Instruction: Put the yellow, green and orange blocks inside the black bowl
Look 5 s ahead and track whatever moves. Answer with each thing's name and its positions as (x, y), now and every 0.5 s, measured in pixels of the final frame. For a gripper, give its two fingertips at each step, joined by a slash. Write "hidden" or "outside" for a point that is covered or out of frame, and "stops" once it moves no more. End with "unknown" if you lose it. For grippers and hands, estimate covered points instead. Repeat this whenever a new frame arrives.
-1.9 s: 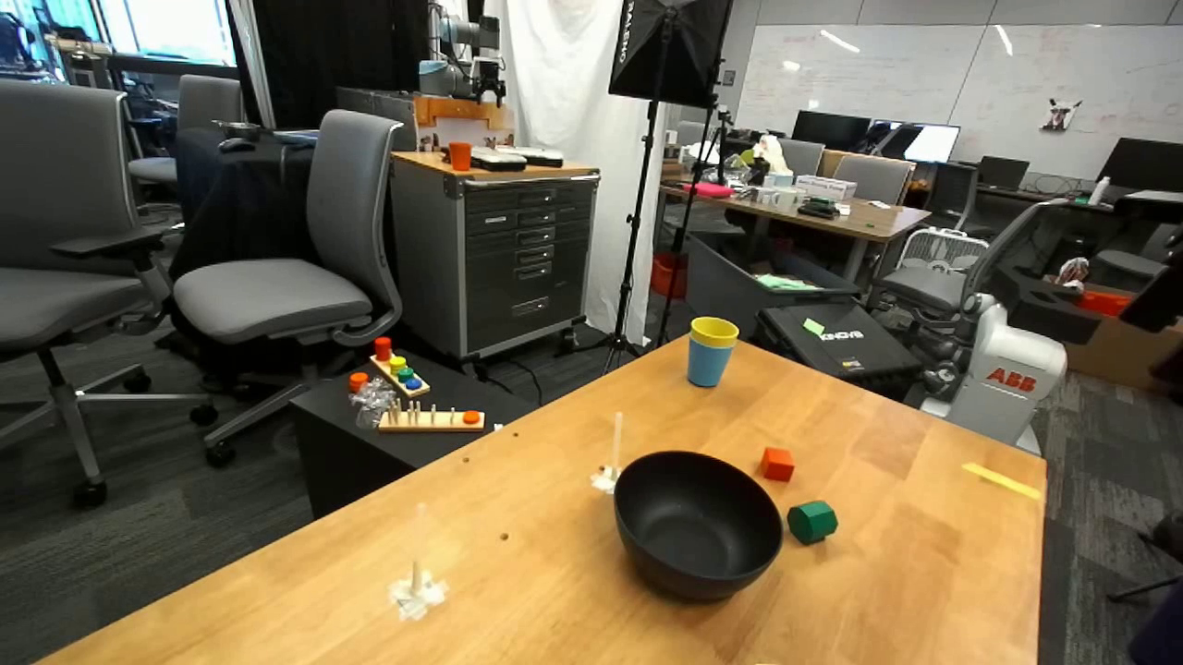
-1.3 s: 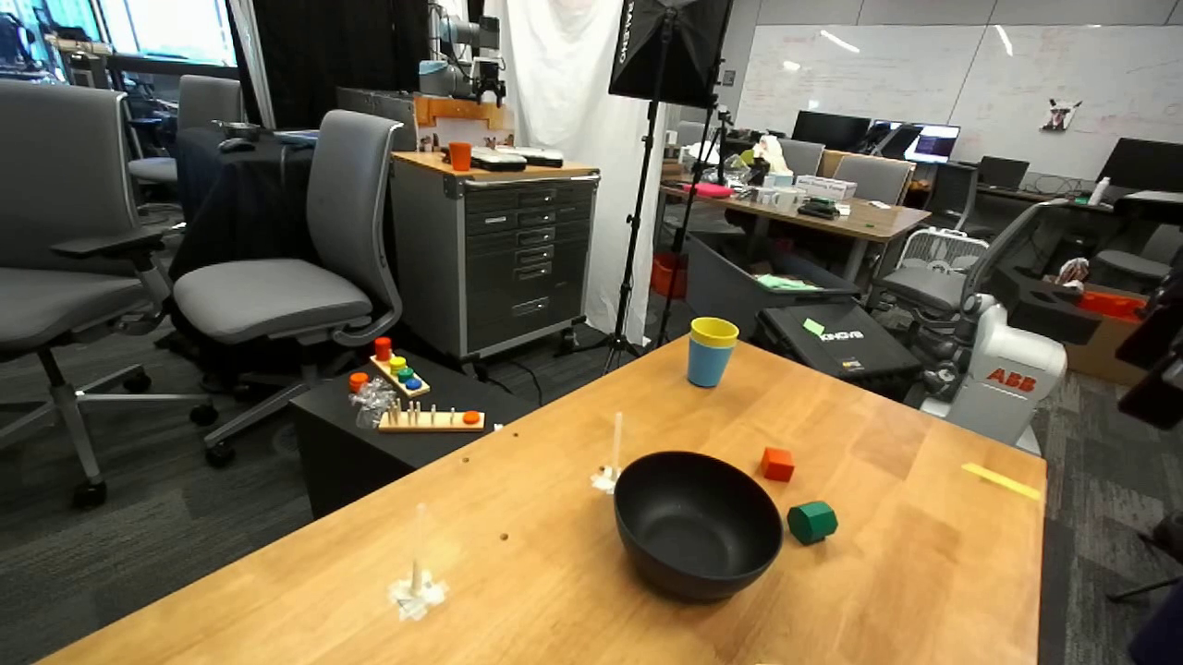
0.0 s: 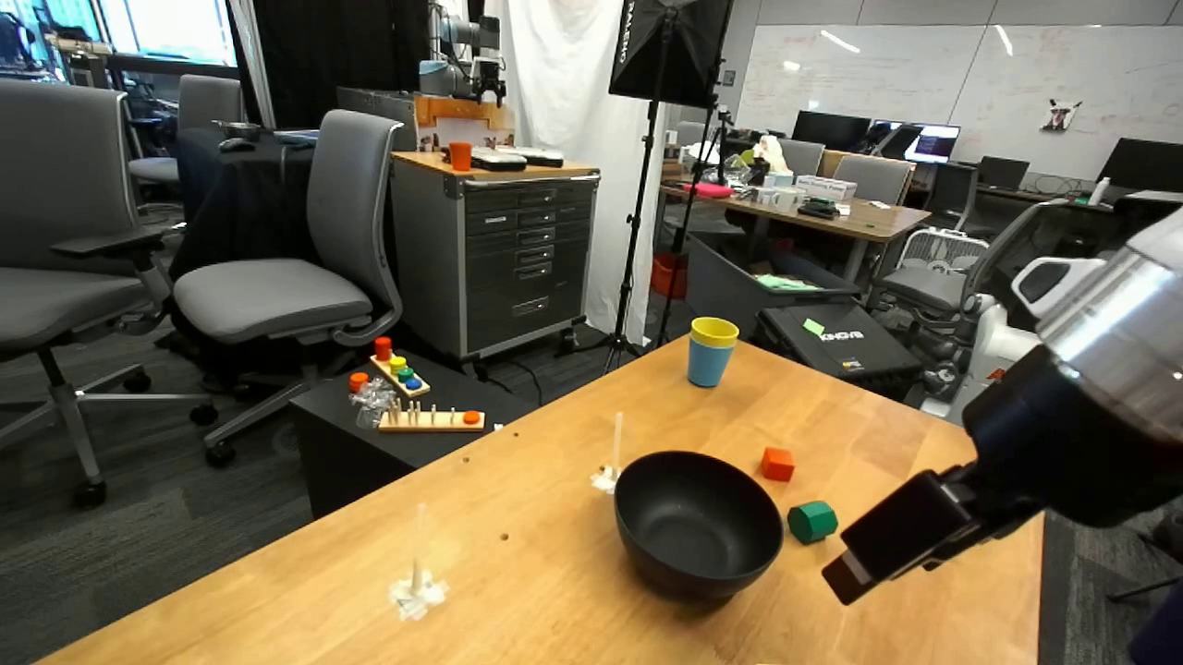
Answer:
yellow block: hidden hidden hidden hidden hidden hidden hidden hidden hidden (760, 663) (746, 618)
gripper: (912, 557)/(837, 588) (936, 576)/(856, 608) (943, 606)/(864, 646) (950, 635)/outside (907, 639)/outside (849, 659)/outside (796, 663)/outside outside outside outside (737, 599)/(707, 613)

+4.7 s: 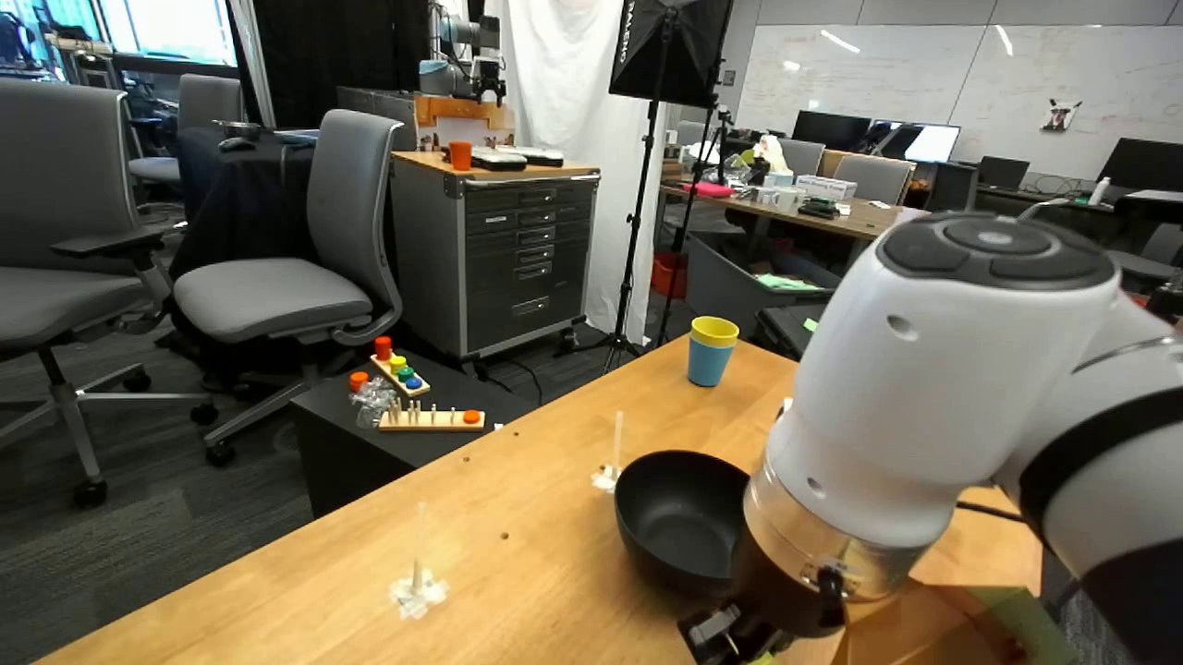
yellow block: (760, 663) (735, 579) (716, 523) (698, 509) (696, 532) (694, 553) stops
gripper: (748, 660)/outside (730, 561)/(699, 573) (724, 525)/(695, 532) (698, 493)/(670, 496) (710, 539)/(683, 542) (718, 548)/(664, 557) (702, 518)/(622, 535) (703, 492)/(624, 524) (784, 457)/(732, 511) (906, 429)/(901, 479) (929, 395)/(927, 445)

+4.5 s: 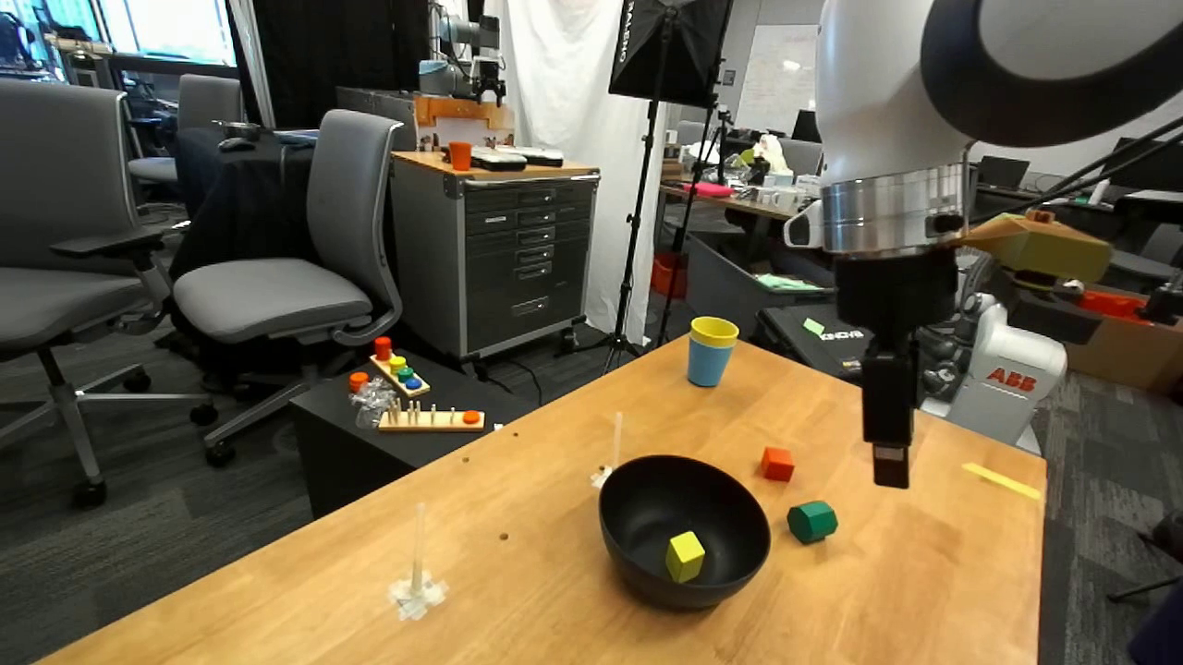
gripper: (899, 430)/(893, 481) (932, 396)/(933, 447) (922, 393)/(912, 445) (892, 364)/(885, 417) (826, 350)/(828, 406) (820, 390)/(833, 449) (833, 414)/(858, 474) (815, 451)/(842, 514) (815, 475)/(841, 540) (807, 488)/(834, 554) (805, 502)/(828, 558)

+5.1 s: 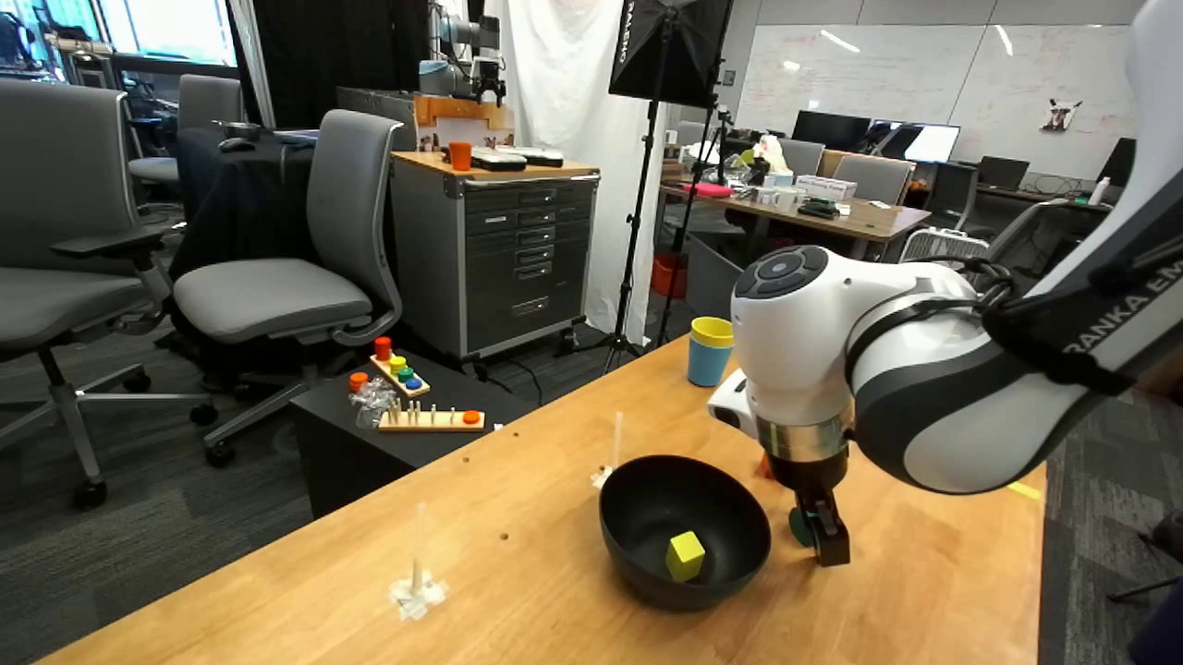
green block: (811, 521) (813, 523) (801, 498) (797, 466) (775, 478) (732, 500) (683, 514) (645, 528) (646, 540) stops
gripper: (806, 508)/(825, 556) (807, 516)/(820, 546) (798, 503)/(809, 533) (793, 455)/(804, 485) (775, 468)/(786, 500) (719, 504)/(721, 540) (657, 516)/(644, 546) (643, 509)/(624, 542) (647, 487)/(613, 545) (674, 465)/(646, 528) (716, 362)/(684, 412)

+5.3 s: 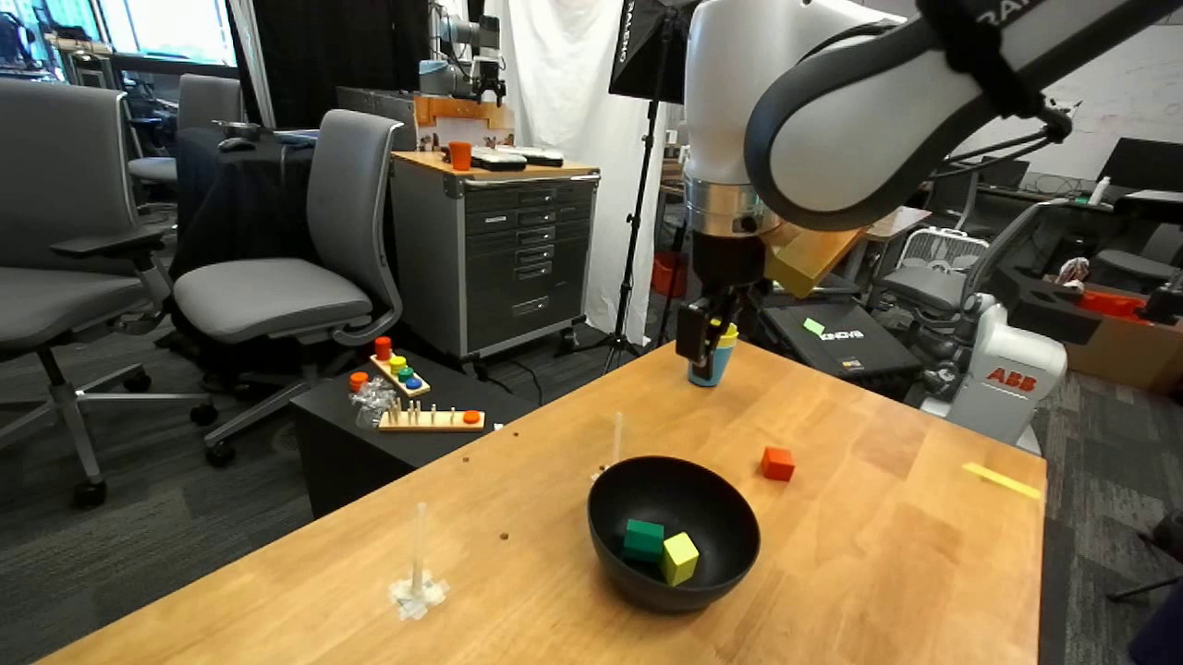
gripper: (746, 333)/(706, 374) (786, 343)/(732, 371) (810, 358)/(747, 376) (830, 388)/(764, 404) (822, 415)/(756, 427) (816, 434)/(749, 442) (819, 442)/(753, 449) (825, 452)/(759, 458) (815, 466)/(768, 471) (801, 468)/(774, 470) (774, 455)/(748, 458)

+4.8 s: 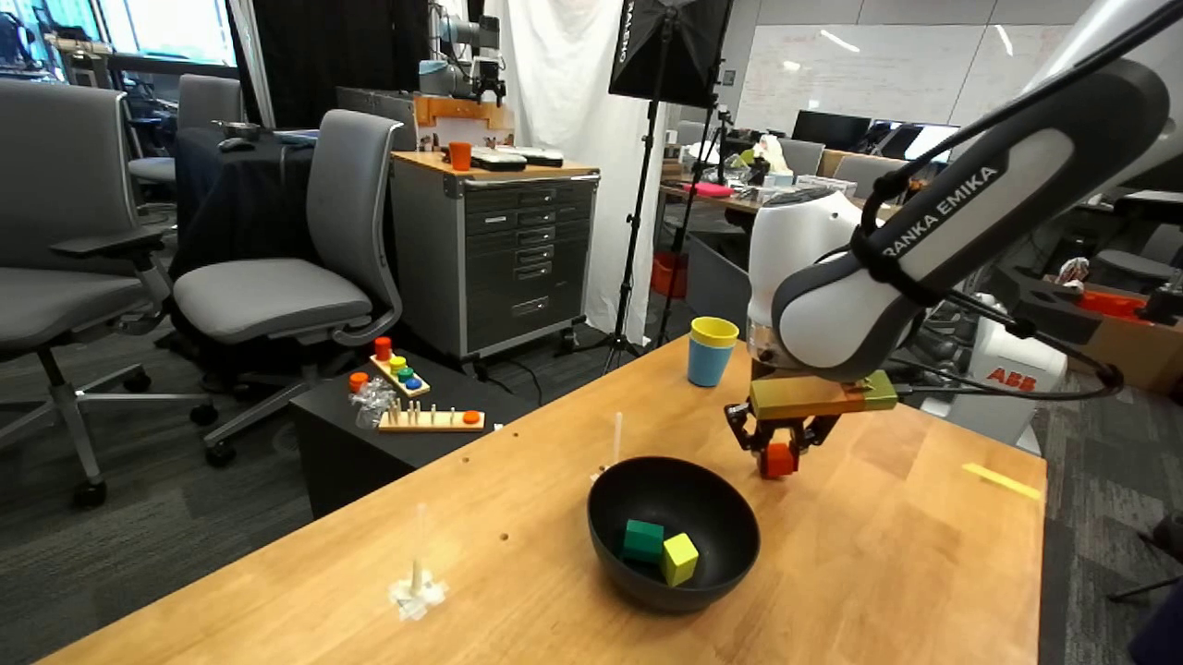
orange block: (778, 460) (756, 471) (734, 481) (713, 493) (711, 515) (708, 537) (695, 542) (680, 531) stops
gripper: (792, 466)/(765, 468) (749, 432)/(723, 436) (729, 446)/(703, 453) (723, 496)/(700, 509) (733, 520)/(711, 535) (736, 522)/(715, 538) (744, 510)/(704, 540) (741, 486)/(691, 525) (751, 441)/(711, 485) (784, 371)/(756, 418) (823, 366)/(811, 420)

